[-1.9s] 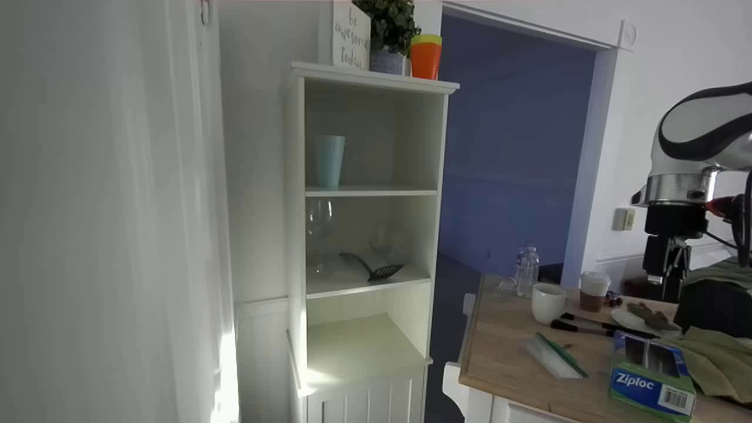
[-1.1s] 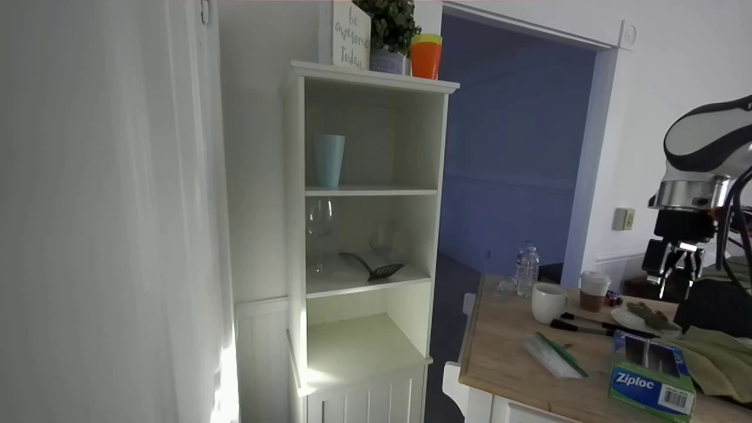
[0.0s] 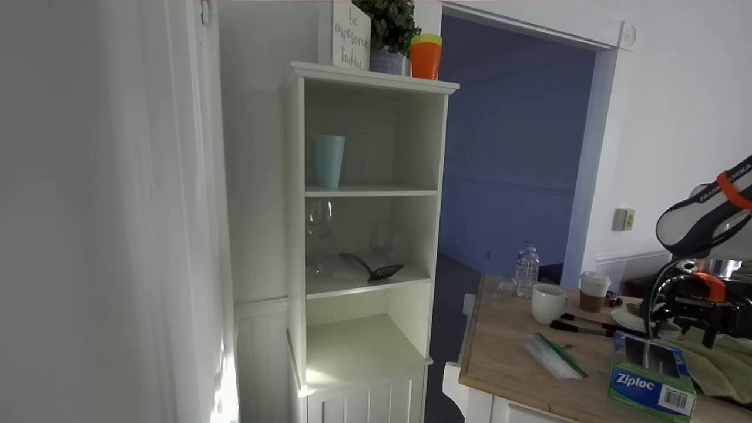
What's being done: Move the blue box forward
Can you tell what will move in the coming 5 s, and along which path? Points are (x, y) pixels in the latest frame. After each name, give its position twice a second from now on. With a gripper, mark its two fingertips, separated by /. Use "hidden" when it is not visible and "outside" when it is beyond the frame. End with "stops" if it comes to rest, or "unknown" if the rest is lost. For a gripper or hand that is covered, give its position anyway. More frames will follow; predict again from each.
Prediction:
blue Ziploc box: (651, 375) (651, 375) (652, 375) (656, 376) (659, 377) (661, 373) (672, 357) (672, 358) (629, 322) (588, 284) (576, 267)
gripper: (705, 345)/(655, 336) (711, 364)/(658, 352) (715, 373)/(661, 361) (714, 386)/(671, 377) (701, 387)/(687, 384) (697, 378)/(694, 377) (705, 359)/(702, 358) (718, 367)/(714, 366) (660, 330)/(657, 329) (616, 292)/(614, 291) (591, 268)/(589, 267)

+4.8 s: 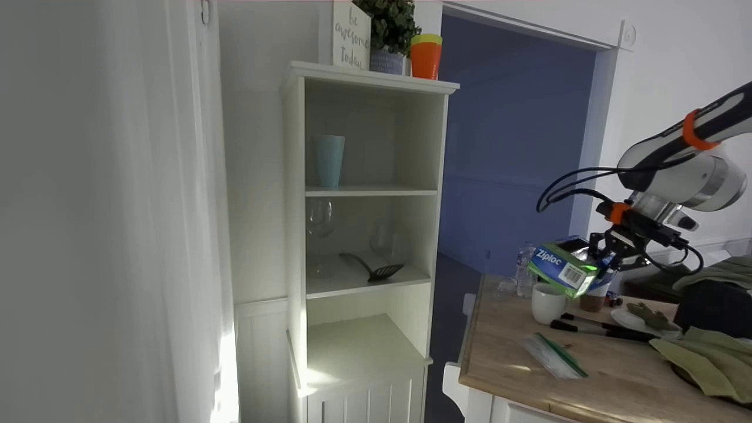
blue Ziploc box: (571, 267) (585, 268) (598, 270) (598, 275) (599, 279) (599, 283) (594, 285) stops
gripper: (599, 278)/(597, 276) (590, 262)/(589, 260) (609, 277)/(607, 276) (609, 280)/(608, 279) (607, 288)/(606, 287) (603, 286)/(602, 286) (597, 287)/(596, 287) (594, 285)/(594, 285) stops

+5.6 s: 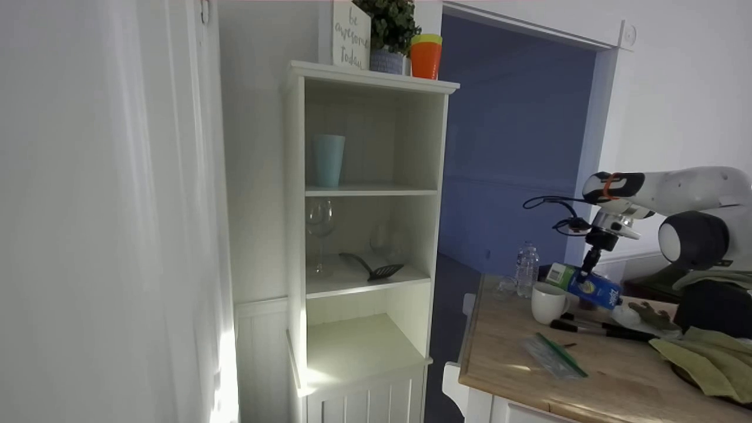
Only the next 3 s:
blue Ziploc box: (583, 286) (582, 289) (582, 292) (584, 296) (581, 298) stops
gripper: (581, 283)/(581, 283) (576, 287)/(577, 287) (580, 292)/(580, 291) (580, 297)/(580, 297) (578, 298)/(578, 297) (589, 276)/(585, 271) (625, 257)/(605, 252)

